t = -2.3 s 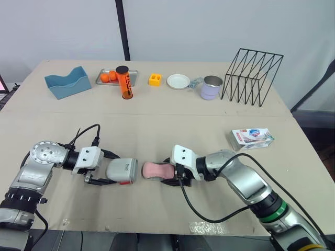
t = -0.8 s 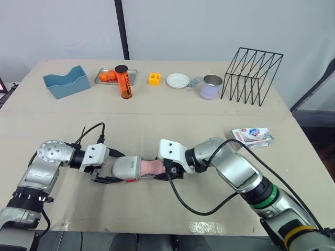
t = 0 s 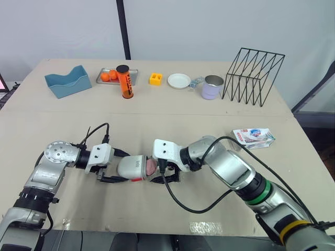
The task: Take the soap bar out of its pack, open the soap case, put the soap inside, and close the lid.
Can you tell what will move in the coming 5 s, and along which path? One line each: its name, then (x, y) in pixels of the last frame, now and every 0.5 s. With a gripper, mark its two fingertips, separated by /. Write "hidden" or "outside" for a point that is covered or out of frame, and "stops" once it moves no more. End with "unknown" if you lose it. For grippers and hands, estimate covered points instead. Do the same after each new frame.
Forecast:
white soap case body: (132, 167) (133, 167) (133, 167) (135, 166) (137, 166) (144, 163) (155, 157) (159, 160) (161, 159) stops
pink soap bar: (142, 167) (138, 167) (138, 166) (139, 166) (141, 165) (149, 163) (159, 156) (164, 159) (166, 158) stops
grey soap holder insert: (143, 168) (139, 167) (139, 167) (140, 166) (142, 165) (150, 163) (161, 157) (166, 160) (168, 159) stops
left gripper: (128, 179)/(131, 156) (129, 179)/(131, 156) (130, 179)/(132, 155) (131, 178)/(133, 155) (133, 177)/(135, 155) (142, 175)/(142, 152) (152, 169)/(151, 145) (157, 173)/(156, 148) (159, 173)/(158, 147) stops
right gripper: (150, 181)/(150, 156) (156, 173)/(157, 153) (160, 165)/(160, 163) (155, 165)/(155, 163) (177, 159)/(177, 157) (186, 173)/(188, 161) (182, 179)/(186, 172) (171, 167)/(176, 164) (162, 165)/(169, 164) stops

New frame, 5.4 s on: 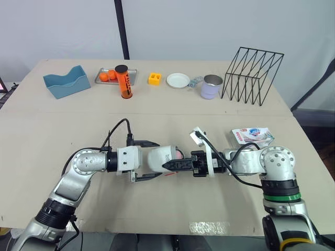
white soap case body: (163, 159) (172, 158) (189, 153) (183, 156) (179, 159) (178, 159) (178, 159) (177, 159) (178, 159) (178, 159) (174, 160)
pink soap bar: (167, 158) (176, 156) (194, 151) (186, 154) (181, 157) (181, 157) (180, 157) (180, 157) hidden hidden hidden
grey soap holder insert: (169, 158) (177, 156) (195, 151) (186, 154) hidden hidden hidden hidden hidden hidden hidden
left gripper: (162, 173)/(160, 145) (153, 174)/(152, 146) (159, 167)/(155, 143) (177, 170)/(170, 146) (186, 169)/(178, 145) (189, 169)/(181, 146) (189, 168)/(181, 145) (189, 167)/(181, 144) (188, 166)/(181, 147) (187, 165)/(181, 151) (180, 166)/(175, 152)
right gripper: (162, 166)/(168, 164) (171, 165)/(176, 163) (196, 162)/(193, 143) (188, 163)/(186, 147) (184, 165)/(183, 150) (184, 165)/(183, 150) (183, 165)/(182, 150) (183, 165)/(182, 150) (183, 165)/(182, 150) (183, 165)/(182, 150) (186, 165)/(185, 147)

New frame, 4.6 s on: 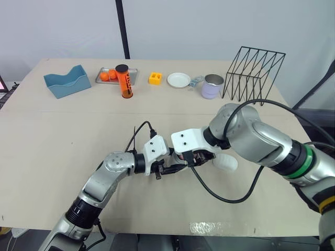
white soap case body: (178, 159) (173, 161) (168, 162) (162, 164) (158, 166) (160, 168) (162, 171) (165, 172) stops
pink soap bar: hidden hidden hidden (163, 161) (160, 163) (161, 166) (164, 169) (166, 170) stops
grey soap holder insert: hidden hidden hidden (163, 160) (159, 163) (161, 165) (163, 169) (166, 170) stops
left gripper: (187, 165)/(181, 151) (179, 167)/(173, 152) (170, 168)/(166, 153) (163, 171)/(159, 155) (160, 173)/(155, 157) (161, 176)/(156, 159) (162, 180)/(157, 162) (165, 181)/(160, 163) (165, 179)/(160, 162) stops
right gripper: (183, 165)/(182, 150) (186, 165)/(186, 146) (190, 164)/(190, 142) (205, 166)/(209, 143) (257, 186)/(268, 166) (266, 191)/(277, 172) (237, 175)/(243, 154) (223, 170)/(228, 150) (221, 173)/(226, 155) (221, 170)/(225, 156) (218, 167)/(221, 154)

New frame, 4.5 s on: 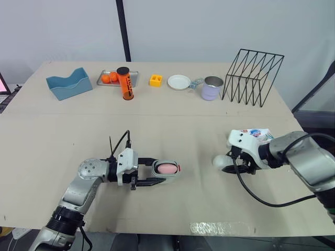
white soap case body: (166, 171) (166, 170) (168, 168) (170, 167) (171, 166) stops
white soap case lid: (225, 162) (220, 161) (196, 150) (184, 152) (176, 159) stops
left gripper: (166, 179)/(161, 162) (167, 178)/(161, 161) (169, 176)/(163, 158) (172, 175)/(165, 158) (174, 174)/(167, 157) stops
right gripper: (221, 170)/(225, 156) (218, 167)/(221, 154) (197, 157)/(195, 140) (186, 160)/(183, 142) (178, 167)/(175, 149) (174, 168)/(171, 150) (175, 168)/(172, 150) (175, 168)/(173, 151) (175, 168)/(173, 151) (175, 168)/(172, 151) (175, 173)/(173, 150)

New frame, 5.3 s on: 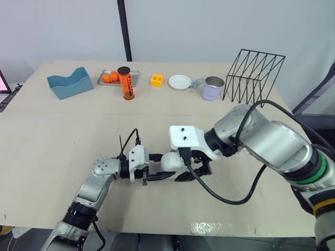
right gripper: (174, 180)/(172, 148) (174, 182)/(172, 149) (182, 177)/(180, 149) (201, 164)/(200, 142) (202, 154)/(203, 140) (177, 158)/(177, 152) (167, 157)/(166, 155) (168, 157)/(167, 154) (171, 158)/(171, 155) (173, 155)/(172, 153) (172, 154)/(172, 151)

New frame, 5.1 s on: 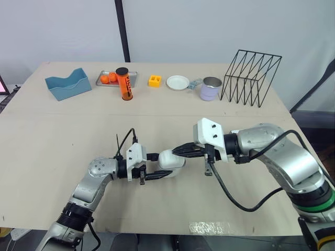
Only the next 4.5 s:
white soap case body: (171, 165) (170, 166) (168, 166) (166, 168) (164, 174) (162, 185) (162, 180) (161, 177) stops
white soap case lid: (172, 159) (171, 159) (170, 159) (167, 160) (165, 163) (162, 166) (162, 162) (161, 159) stops
left gripper: (173, 171)/(165, 156) (172, 172)/(165, 157) (171, 172)/(164, 157) (169, 173)/(162, 158) (167, 177)/(160, 165) (166, 180)/(160, 177) (167, 177)/(161, 176) (165, 177)/(159, 173) (142, 170)/(132, 156) (138, 163)/(122, 149)
right gripper: (172, 153)/(172, 151) (172, 155)/(172, 152) (192, 177)/(190, 157) (205, 189)/(202, 159) (206, 187)/(203, 158) (206, 186)/(204, 158) (205, 186)/(203, 158) (204, 187)/(202, 159) (203, 182)/(205, 157) (199, 177)/(209, 157)

